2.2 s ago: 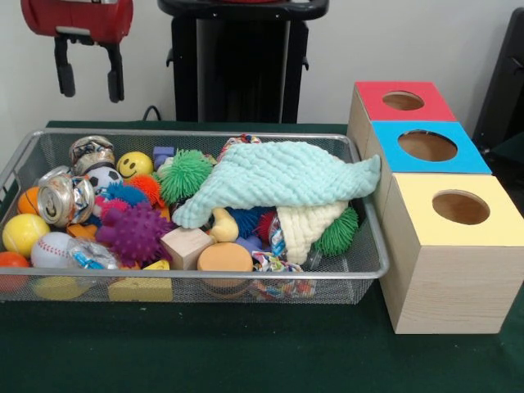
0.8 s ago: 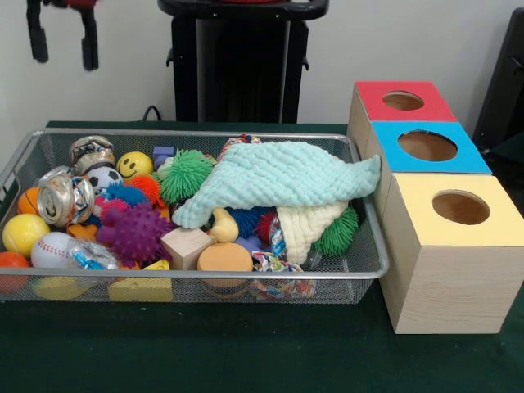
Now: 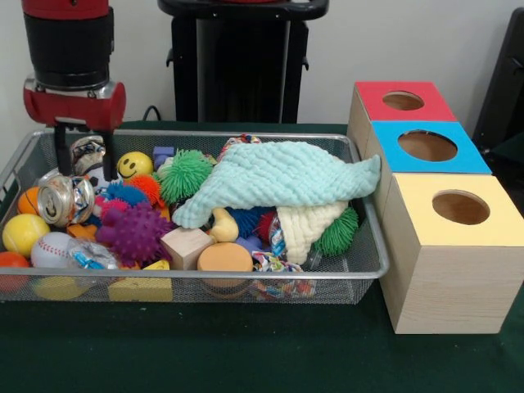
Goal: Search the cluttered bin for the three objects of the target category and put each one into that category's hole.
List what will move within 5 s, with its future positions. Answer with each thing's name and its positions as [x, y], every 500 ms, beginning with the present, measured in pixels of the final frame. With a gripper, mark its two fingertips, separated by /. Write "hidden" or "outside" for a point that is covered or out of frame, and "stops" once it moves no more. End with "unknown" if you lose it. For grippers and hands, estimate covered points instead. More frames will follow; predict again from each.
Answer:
crushed clear plastic bottle: [93, 258] [93, 258] [93, 258] [91, 259] [85, 261] [81, 260] [80, 260] [82, 260] stops
gripper: [95, 176]/[61, 172] [115, 187]/[83, 184] [127, 197]/[96, 195] [116, 229]/[84, 226] [107, 252]/[76, 249] [101, 253]/[69, 250] [101, 253]/[69, 250] [102, 252]/[70, 248] [100, 234]/[67, 231] [95, 216]/[61, 212] [87, 218]/[55, 213]

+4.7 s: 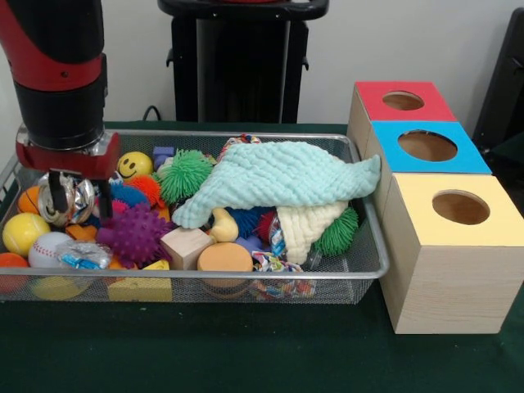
gripper: [93, 216]/[60, 212] [87, 226]/[55, 222] [85, 246]/[54, 241] [81, 253]/[50, 248] stops

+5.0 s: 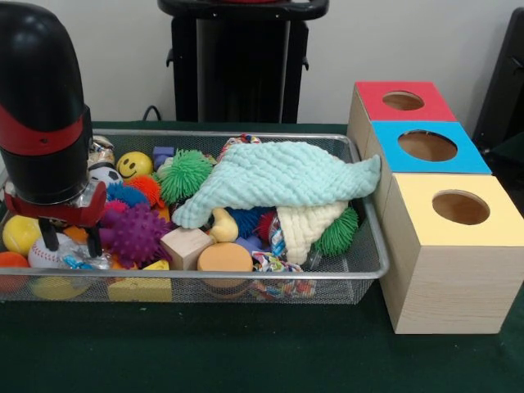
gripper: [82, 255]/[50, 251] [78, 254]/[53, 251] [70, 253]/[56, 251] [70, 253]/[56, 251] [70, 254]/[55, 251] [70, 253]/[55, 251] [70, 252]/[56, 250] [73, 251]/[59, 248] [72, 249]/[58, 247] [70, 244]/[57, 242] [70, 237]/[62, 235]

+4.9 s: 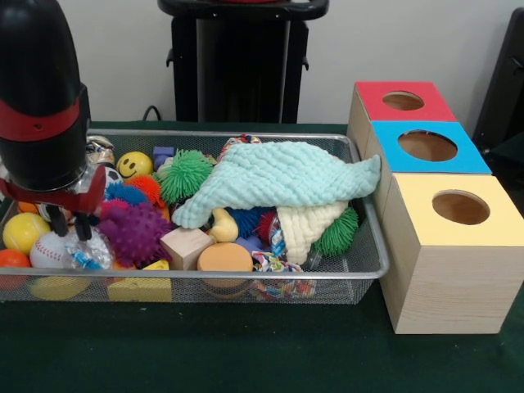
gripper: [69, 239]/[60, 237] [65, 236]/[60, 235] [52, 240]/[52, 240] [51, 241]/[51, 241] [52, 241]/[52, 241] [51, 243]/[51, 243] [50, 245]/[50, 245] [49, 246]/[49, 246] [63, 253]/[27, 247] [61, 259]/[24, 253] [64, 260]/[27, 254]

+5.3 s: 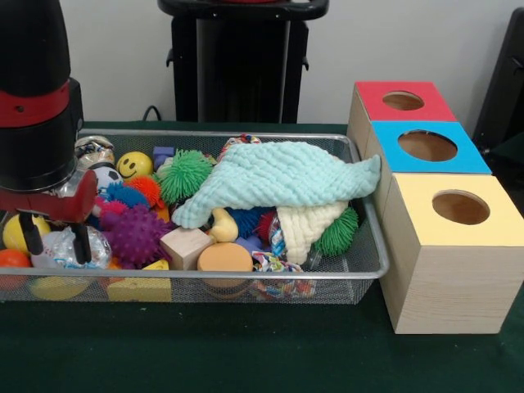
gripper: [69, 259]/[33, 254] [73, 261]/[38, 255] [83, 263]/[49, 258] [87, 265]/[53, 260] [87, 265]/[53, 260] [84, 261]/[49, 256] [71, 234]/[36, 228] [74, 220]/[41, 214] [75, 231]/[43, 226] [80, 243]/[49, 238] [81, 243]/[50, 238]

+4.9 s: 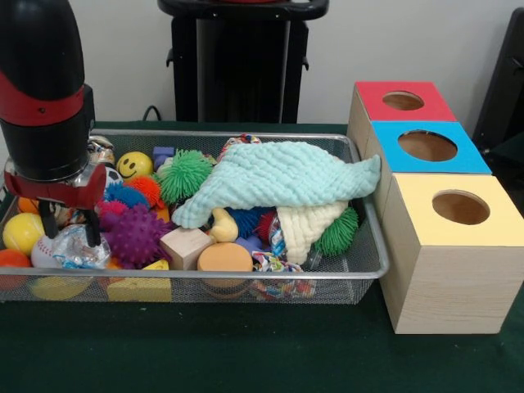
crushed clear plastic bottle: [81, 249] [79, 250] [79, 250] [78, 249] [76, 245] [61, 237] [47, 226] [47, 220] [83, 213] [109, 201] [128, 192]
gripper: [81, 243]/[50, 238] [74, 242]/[54, 238] [66, 240]/[56, 238] [66, 240]/[56, 238] [64, 236]/[54, 234] [49, 222]/[38, 220] [33, 210]/[23, 208] [32, 202]/[21, 200] [66, 195]/[56, 194] [98, 185]/[88, 184] [117, 174]/[108, 173]

